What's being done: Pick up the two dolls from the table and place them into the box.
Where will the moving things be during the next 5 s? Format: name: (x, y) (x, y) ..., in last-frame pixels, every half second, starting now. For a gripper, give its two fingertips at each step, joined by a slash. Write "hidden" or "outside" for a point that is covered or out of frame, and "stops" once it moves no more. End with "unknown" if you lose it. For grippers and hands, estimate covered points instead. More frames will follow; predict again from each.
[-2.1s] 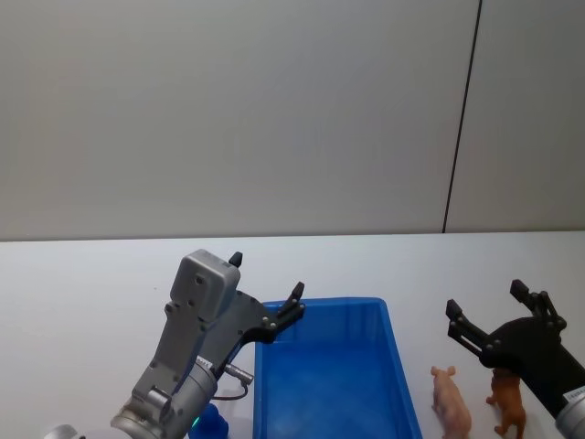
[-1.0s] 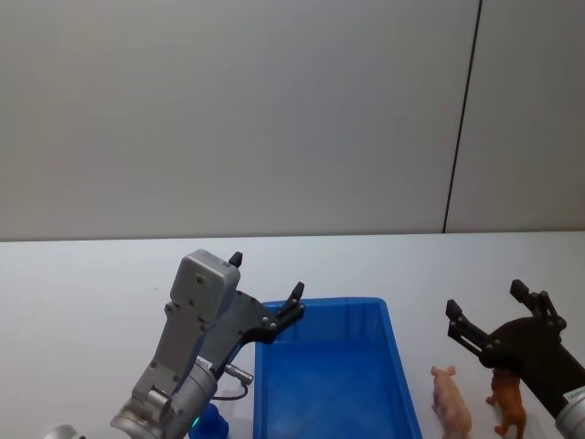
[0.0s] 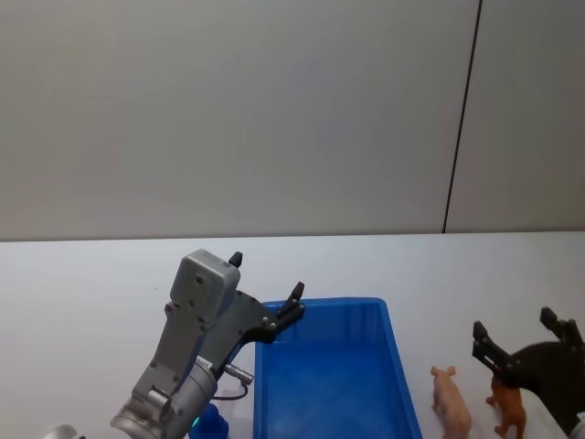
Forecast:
brown toy lion: (507, 395) (507, 395) (507, 395) (506, 393) (503, 374) (475, 355) (409, 366) (342, 378) (317, 382) stops
robot's right gripper: (477, 329)/(541, 314) (486, 363)/(550, 351) (484, 396)/(544, 386) (490, 408)/(525, 402) (501, 395)/(519, 393) (486, 352)/(505, 348) (424, 332)/(441, 326) (357, 344)/(382, 331) (352, 348)/(402, 326) (403, 344)/(461, 326) (434, 373)/(494, 357)

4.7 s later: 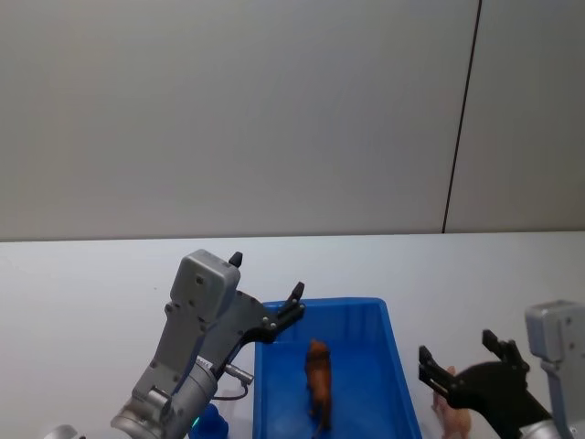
pink toy pig: (451, 404) (451, 404) (451, 404) (450, 398) (440, 363) (400, 339) (356, 392) (333, 437) stops
robot's left gripper: (238, 257)/(296, 286) (238, 257)/(296, 286) (238, 257)/(296, 286) (238, 257)/(296, 286) (238, 257)/(296, 286) (238, 257)/(296, 286) (238, 257)/(296, 286) (238, 257)/(296, 286) (238, 257)/(296, 286) (238, 258)/(296, 287) (220, 277)/(278, 303)
robot's right gripper: (421, 352)/(481, 335) (435, 390)/(494, 374) (429, 419)/(479, 403) (438, 419)/(464, 410) (435, 382)/(457, 374) (393, 344)/(415, 335) (360, 345)/(396, 330) (371, 342)/(427, 324) (432, 333)/(493, 322) (463, 332)/(526, 323) (473, 331)/(537, 323)

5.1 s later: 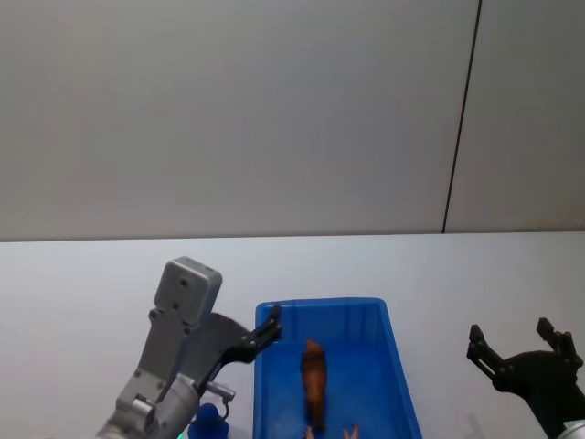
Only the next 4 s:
blue toy figure: (208, 425) (208, 425) (208, 425) (208, 425) (206, 425) (197, 423) (197, 393) (216, 343) (263, 319)
robot's left gripper: (215, 283)/(273, 308) (192, 324)/(249, 343) (180, 361)/(237, 377) (175, 378)/(232, 394) (178, 394)/(226, 408) (190, 403)/(212, 410) (196, 377)/(209, 381) (220, 324)/(230, 328) (269, 295)/(279, 300)

